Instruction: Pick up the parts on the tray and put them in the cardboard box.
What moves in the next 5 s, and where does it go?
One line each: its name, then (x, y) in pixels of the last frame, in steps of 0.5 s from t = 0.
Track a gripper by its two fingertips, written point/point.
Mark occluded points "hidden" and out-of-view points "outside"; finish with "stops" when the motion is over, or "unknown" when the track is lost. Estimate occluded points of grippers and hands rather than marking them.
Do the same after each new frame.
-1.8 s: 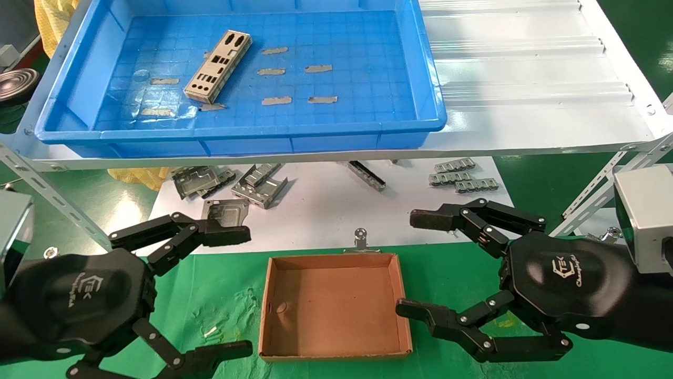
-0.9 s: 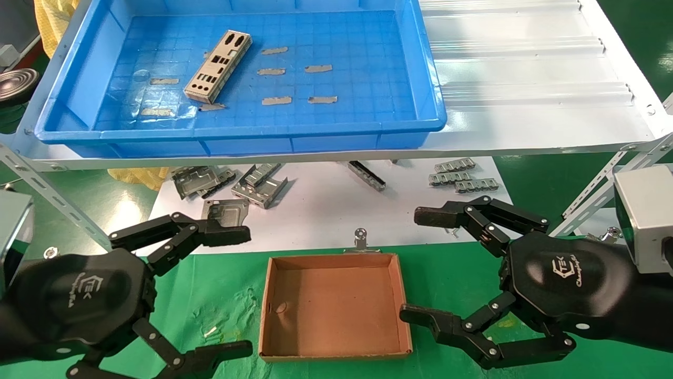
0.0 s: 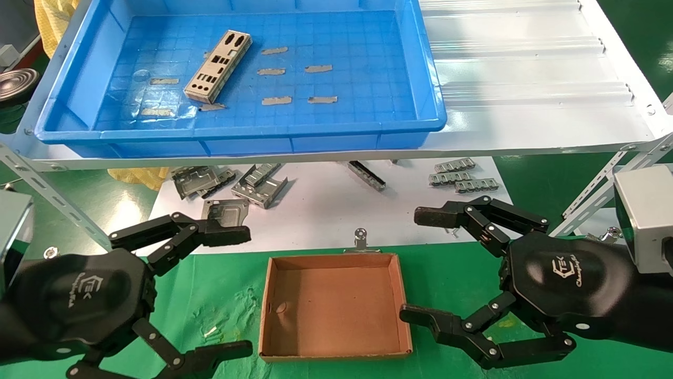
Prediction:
robot's left gripper: (247, 336)/(244, 244) (247, 336)/(244, 244) (247, 336)/(244, 244) (247, 336)/(244, 244) (247, 336)/(244, 244) (247, 336)/(244, 244) (247, 336)/(244, 244) (255, 249)/(242, 178) (267, 88)/(241, 49) (254, 58)/(223, 31) (243, 61)/(209, 39)
robot's right gripper: (434, 303)/(439, 227) (434, 303)/(439, 227) (434, 303)/(439, 227) (434, 303)/(439, 227) (432, 300)/(437, 229) (424, 285)/(428, 238) (420, 268)/(421, 251) (419, 261)/(420, 257) stops

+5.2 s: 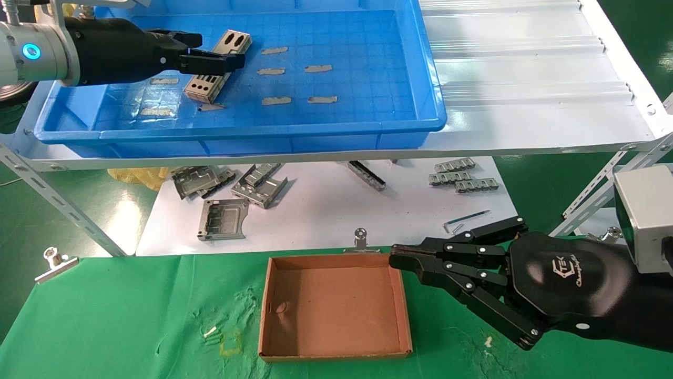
perforated metal I/O plate: (218, 64) (218, 64) (205, 55) (191, 46) (218, 68) (244, 90) (271, 122) (299, 194) (327, 267) (336, 281) (333, 279)
perforated metal I/O plate: (219, 68) (219, 68) (207, 60) (195, 52) stops
robot's left gripper: (243, 63)/(210, 41) (241, 61)/(211, 41) (229, 50)/(209, 38) (212, 31)/(197, 24) (225, 25)/(211, 18) (252, 24)/(241, 14) (294, 131)/(290, 113) (316, 266)/(317, 245) (340, 288)/(342, 270) (350, 290)/(352, 273) (353, 293)/(355, 269)
robot's right gripper: (419, 261)/(420, 257) (420, 268)/(421, 251) (424, 285)/(428, 238) (432, 300)/(437, 229) stops

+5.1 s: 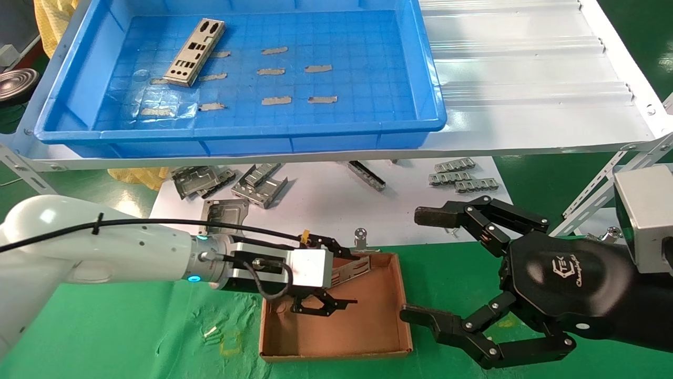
robot's left gripper: (354, 296)/(356, 269) (351, 326)/(351, 272) (344, 342)/(343, 274) (332, 332)/(328, 263) (309, 324)/(304, 251) (282, 323)/(277, 244) (253, 333)/(250, 243) (243, 339)/(242, 245) stops

